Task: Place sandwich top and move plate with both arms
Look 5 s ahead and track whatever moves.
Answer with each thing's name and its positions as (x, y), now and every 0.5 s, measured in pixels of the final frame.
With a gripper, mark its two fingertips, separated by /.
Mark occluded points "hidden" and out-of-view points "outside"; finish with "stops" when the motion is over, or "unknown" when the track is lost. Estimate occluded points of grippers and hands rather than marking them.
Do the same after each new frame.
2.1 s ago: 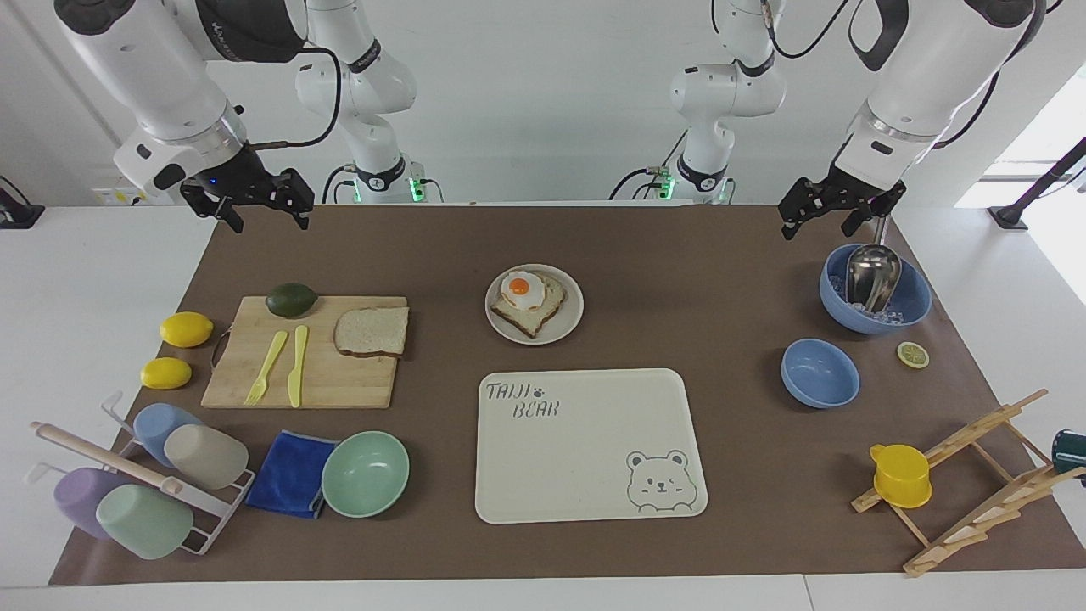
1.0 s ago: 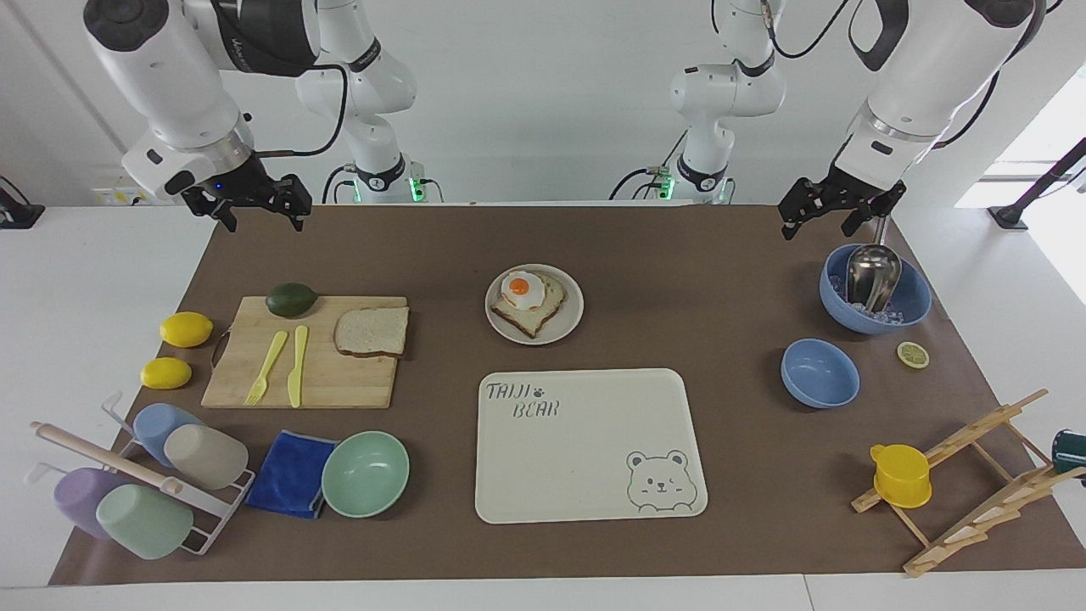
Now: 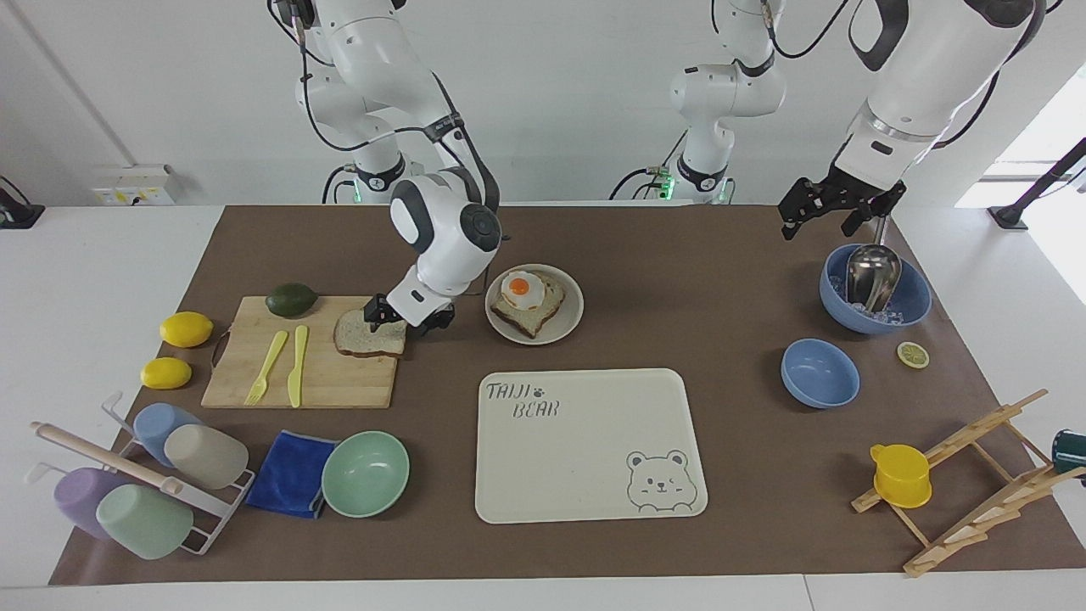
plain bread slice: (372, 331) (372, 331) (372, 331) (371, 331) (387, 320) (413, 304) (471, 268) (509, 277) (526, 287) (528, 289) (534, 292)
robot's right gripper: (374, 329)/(419, 333) (388, 348)/(431, 350) (381, 336)/(423, 338) (380, 332)/(417, 333) (394, 327)/(402, 327) (422, 302)/(426, 303) (494, 252)/(497, 253) (533, 268)/(536, 268) (539, 272)/(542, 273) (545, 275)/(549, 275) (548, 280)/(555, 280)

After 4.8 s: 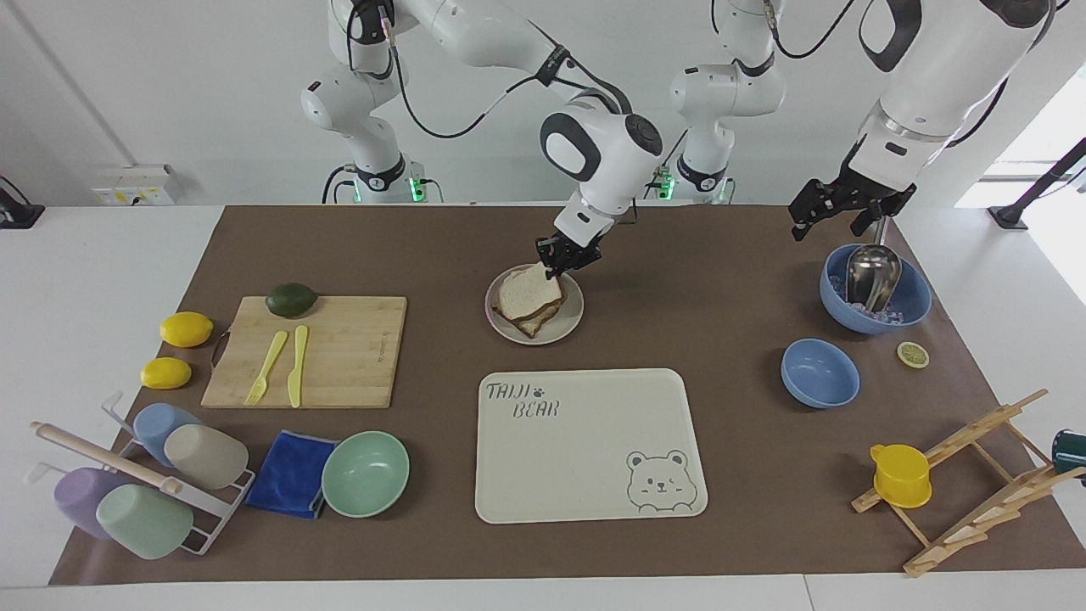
robot's left gripper: (800, 236)/(855, 231) (805, 237)/(860, 232) (805, 244)/(859, 239) (706, 273)/(757, 269) (617, 295)/(662, 296) (592, 305)/(634, 308) (584, 307)/(623, 310) (578, 304)/(616, 307) (576, 303)/(613, 307) (573, 304)/(605, 307) (568, 302)/(584, 304)
robot's right gripper: (549, 278)/(553, 278) (548, 279)/(580, 281) (475, 271)/(525, 275) (362, 261)/(419, 268) (279, 232)/(337, 241) (274, 225)/(330, 233) (266, 229)/(322, 239) (249, 232)/(307, 238) stops

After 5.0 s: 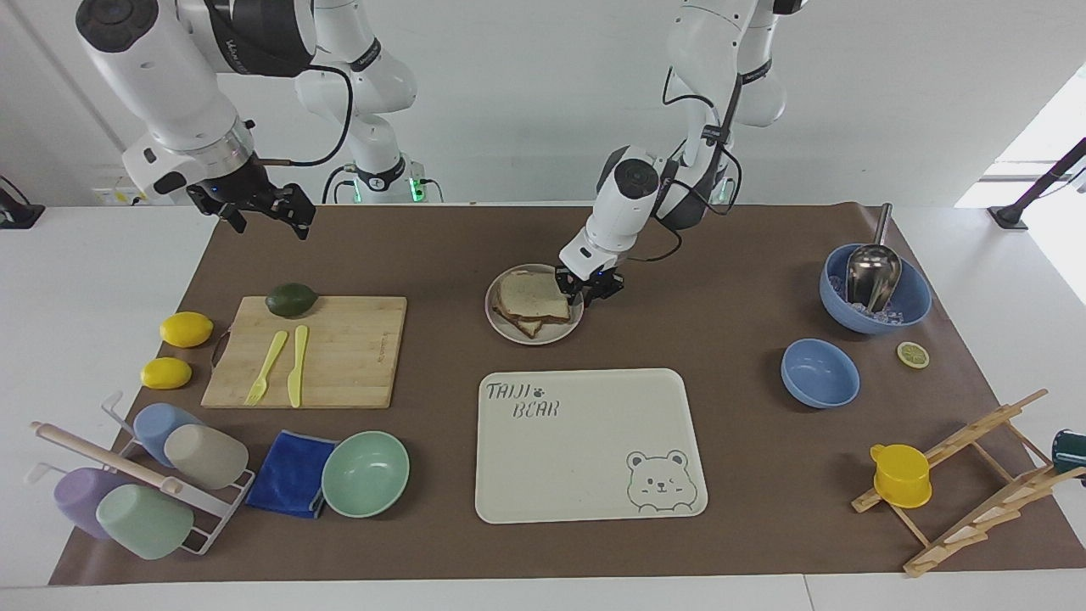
plain bread slice: (535, 295) (533, 295) (536, 298) (545, 304) (556, 310) (569, 350) (594, 411) (608, 443) stops
round white plate: (535, 304) (533, 304) (536, 307) (545, 313) (558, 321) (571, 360) (594, 418) (608, 452) stops
bread slice with fried egg: (528, 304) (528, 304) (531, 307) (540, 314) (553, 322) (566, 364) (589, 421) (603, 452) stops
robot's left gripper: (568, 302)/(584, 304) (575, 304)/(580, 305) (576, 305)/(578, 305) (589, 309)/(591, 309) (607, 311)/(610, 311) (624, 347)/(626, 347) (648, 404)/(650, 404) (657, 430)/(659, 429) (657, 431)/(661, 430) (666, 429)/(703, 420) (757, 362)/(806, 353)

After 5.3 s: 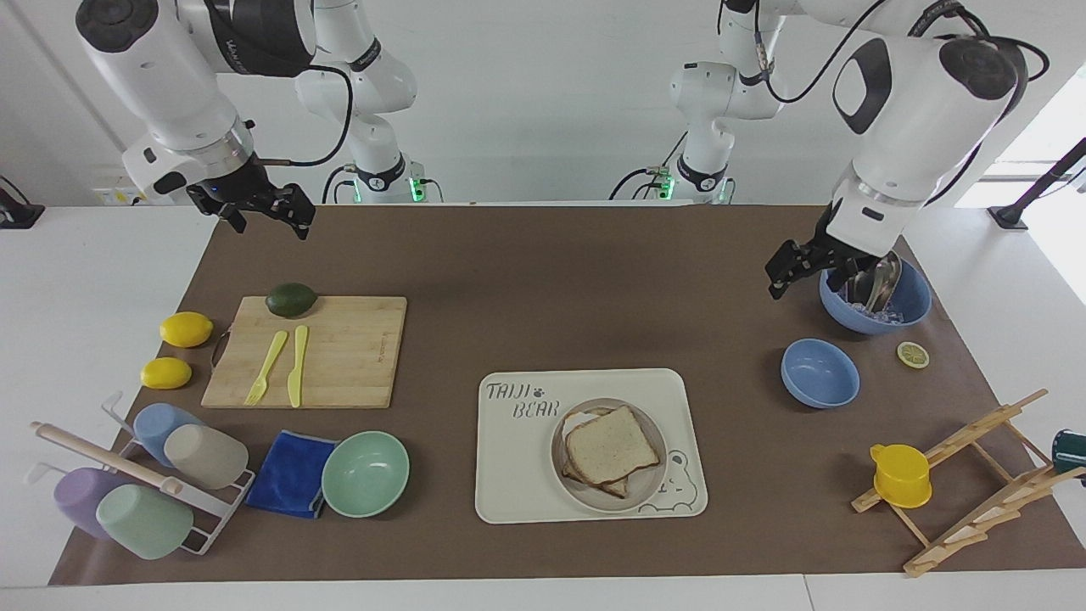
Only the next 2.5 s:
robot's left gripper: (778, 292)/(831, 285) (787, 221)/(841, 216) (783, 236)/(838, 230) (783, 229)/(839, 226) stops

